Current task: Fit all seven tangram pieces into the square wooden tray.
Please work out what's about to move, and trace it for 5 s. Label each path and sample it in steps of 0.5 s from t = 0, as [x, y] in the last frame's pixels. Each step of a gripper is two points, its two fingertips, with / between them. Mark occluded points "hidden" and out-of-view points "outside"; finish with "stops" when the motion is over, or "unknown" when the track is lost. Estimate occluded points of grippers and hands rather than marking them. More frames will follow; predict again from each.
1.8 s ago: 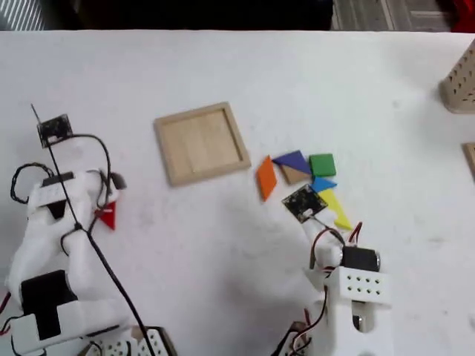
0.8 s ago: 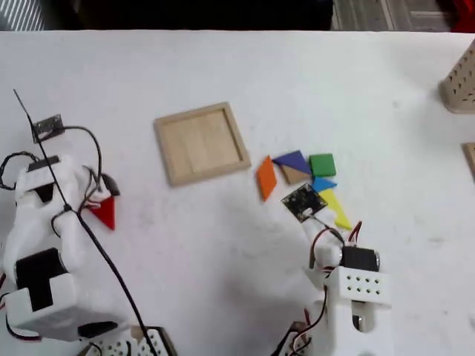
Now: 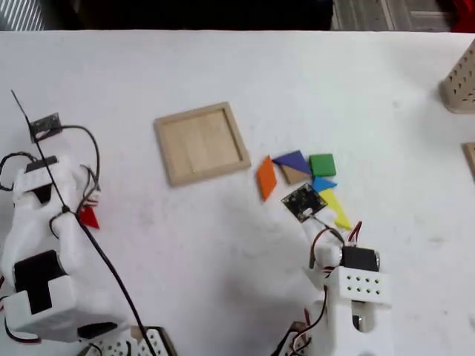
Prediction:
large red triangle: [76, 208] [73, 208] [78, 211] [97, 226] [108, 234] [108, 234] [108, 234] [108, 234] [108, 234] [108, 234] [110, 229]
left gripper: [80, 202]/[63, 205] [58, 210]/[43, 208] [55, 225]/[44, 216] [75, 224]/[60, 212] [99, 229]/[80, 218] [114, 239]/[93, 230] [125, 227]/[86, 231] [133, 239]/[88, 234] [114, 241]/[84, 224] [115, 258]/[83, 229] [110, 254]/[85, 226]

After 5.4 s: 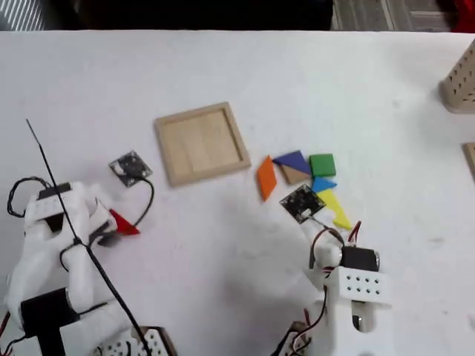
large red triangle: [112, 225] [113, 225] [112, 223] [110, 221] [108, 217] [98, 209] [89, 201] [81, 196] [76, 195] [71, 194] [70, 195]
left gripper: [102, 245]/[86, 221] [102, 244]/[86, 221] [110, 244]/[89, 222] [120, 239]/[92, 217] [118, 228]/[89, 212] [106, 222]/[79, 205] [94, 215]/[69, 197] [85, 207]/[61, 191] [79, 197]/[53, 185] [73, 187]/[46, 179] [74, 193]/[48, 181]

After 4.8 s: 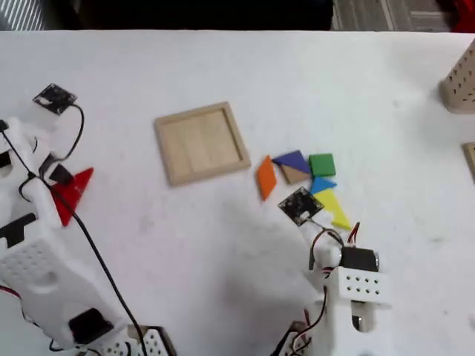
large red triangle: [70, 194] [70, 197] [71, 198] [79, 211] [84, 216] [86, 210] [102, 195] [152, 161] [185, 148] [206, 148] [215, 147]
left gripper: [70, 183]/[45, 177] [79, 208]/[52, 188] [82, 207]/[52, 188] [88, 222]/[65, 202] [91, 226]/[72, 208] [94, 216]/[79, 204] [111, 192]/[98, 188] [158, 158]/[146, 156] [196, 144]/[176, 142] [228, 143]/[194, 139] [241, 147]/[210, 141]

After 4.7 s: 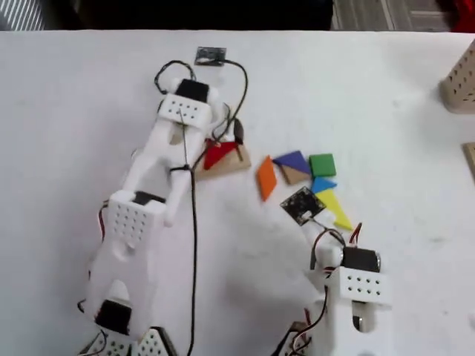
large red triangle: [215, 148] [214, 147] [213, 147] [208, 146] [190, 146] [189, 146] [189, 146] [189, 147] [190, 147] [184, 149] [174, 151]
left gripper: [240, 143]/[202, 138] [241, 149]/[215, 143] [239, 153]/[222, 146] [225, 147]/[210, 143] [180, 139]/[166, 139] [203, 133]/[188, 130] [203, 128]/[188, 125] [187, 124]/[172, 123] [204, 133]/[189, 131] [199, 139]/[185, 136] [171, 136]/[156, 135]

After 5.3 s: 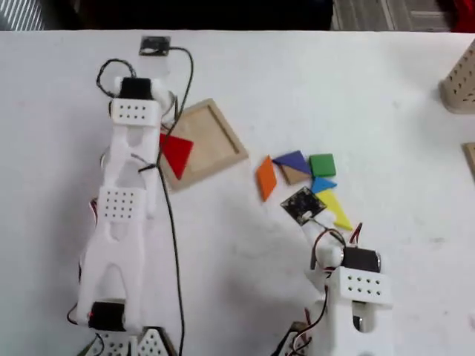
large red triangle: [174, 151] [174, 151] [174, 151] [174, 151] [174, 151] hidden [180, 176] [168, 195] [165, 200] stops
square wooden tray: [195, 144] [195, 144] [195, 144] [195, 144] [195, 144] [197, 146] [202, 169] [192, 195] [189, 200] stops
left gripper: [168, 129]/[153, 128] [208, 148]/[193, 145] [224, 156]/[209, 151] [214, 162]/[200, 157] [201, 171]/[187, 166] [197, 176]/[183, 170] [185, 209]/[172, 203] [160, 244]/[147, 237] [145, 257]/[131, 250] [140, 238]/[125, 233] [155, 219]/[136, 218]
right gripper: [322, 292]/[337, 280] [322, 292]/[337, 280] [322, 292]/[337, 280] [322, 292]/[337, 280] [322, 292]/[337, 280] [322, 292]/[337, 280] [322, 292]/[337, 280] [322, 292]/[337, 280] [322, 292]/[337, 280] [327, 290]/[343, 279] [340, 277]/[357, 269]

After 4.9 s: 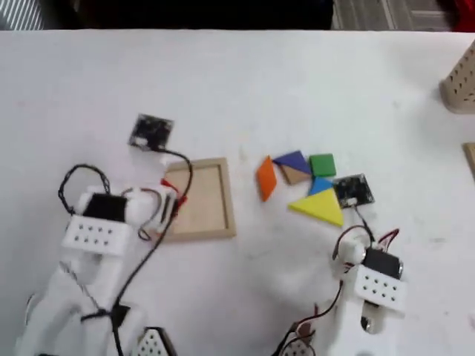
large yellow triangle: [321, 206] [321, 206] [319, 209] [301, 207] [279, 198] [270, 195] [268, 194] [267, 188] [258, 181] [252, 177] [252, 177]
orange parallelogram: [266, 178] [266, 178] [266, 178] [263, 178] [257, 174] [253, 171] [252, 171] [250, 169] [247, 159] [245, 153] [245, 153]
left gripper: [160, 225]/[144, 221] [135, 195]/[104, 204] [129, 175]/[85, 194] [133, 170]/[83, 191] stops
right gripper: [343, 285]/[359, 277] [329, 245]/[347, 234] [311, 223]/[329, 210] [299, 219]/[317, 205] [297, 220]/[314, 205] [289, 215]/[305, 202] [266, 211]/[282, 198] [265, 206]/[280, 193] [267, 207]/[281, 192] [265, 199]/[284, 188] [257, 178]/[282, 174]

